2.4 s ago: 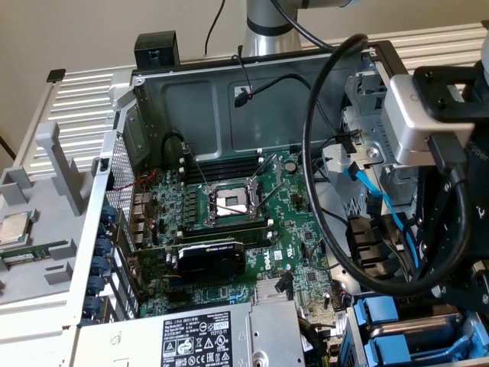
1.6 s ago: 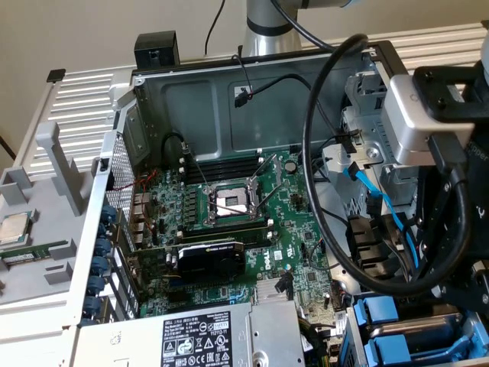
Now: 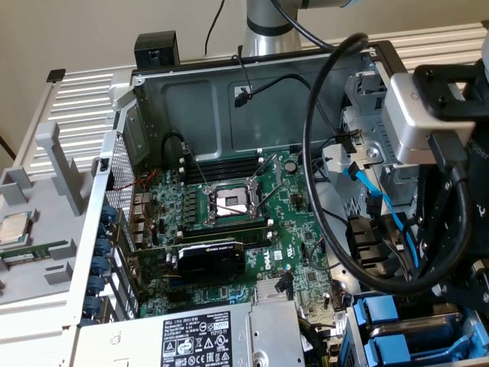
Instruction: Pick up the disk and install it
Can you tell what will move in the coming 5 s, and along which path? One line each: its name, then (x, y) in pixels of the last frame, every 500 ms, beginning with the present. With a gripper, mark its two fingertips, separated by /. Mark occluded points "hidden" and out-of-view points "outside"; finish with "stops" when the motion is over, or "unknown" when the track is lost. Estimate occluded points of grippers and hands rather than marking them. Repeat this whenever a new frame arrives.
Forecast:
black two-finger gripper: (423, 291)/(428, 302) (423, 289)/(427, 301) (422, 288)/(426, 300) (420, 287)/(425, 300) (419, 287)/(426, 304) (417, 284)/(428, 306) (414, 277)/(430, 308) (414, 270)/(433, 306) (416, 261)/(436, 298) (420, 250)/(440, 289) (424, 239)/(444, 278)

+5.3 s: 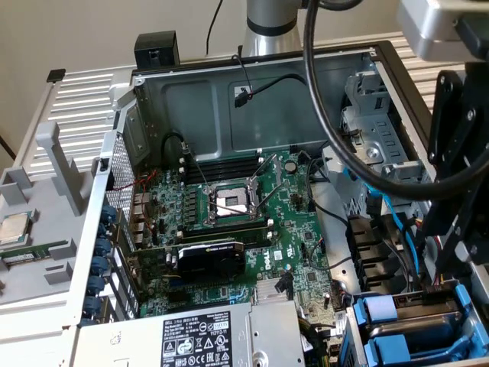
black two-finger gripper: (426, 232)/(447, 272) (429, 227)/(449, 266) (431, 223)/(450, 262) (431, 223)/(450, 262) (431, 223)/(450, 262) (431, 223)/(450, 262) (433, 216)/(451, 254) (436, 203)/(454, 239) (434, 192)/(451, 226) (432, 180)/(448, 212) (427, 170)/(442, 200)

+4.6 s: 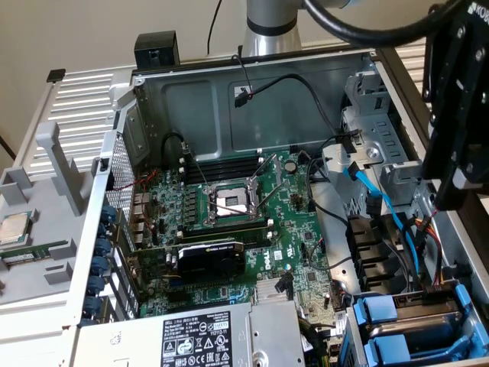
black two-finger gripper: (432, 178)/(448, 209) (426, 168)/(441, 198) (419, 162)/(434, 190) (412, 160)/(426, 186) (405, 159)/(418, 185) (399, 154)/(412, 179) (395, 150)/(408, 173) (393, 148)/(405, 168) (390, 146)/(402, 164) (388, 143)/(400, 159) (385, 140)/(397, 155)

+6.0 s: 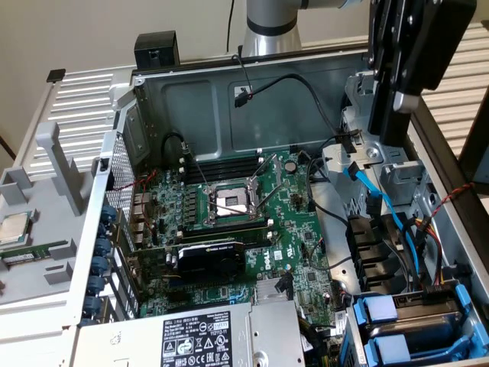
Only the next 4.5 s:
black two-finger gripper: (380, 135)/(391, 146) (378, 132)/(390, 143) (378, 132)/(390, 142) (379, 133)/(391, 143) (380, 137)/(392, 146) (379, 142)/(391, 151) (378, 149)/(390, 157) (377, 155)/(389, 163) (376, 161)/(388, 169) (376, 165)/(387, 173)

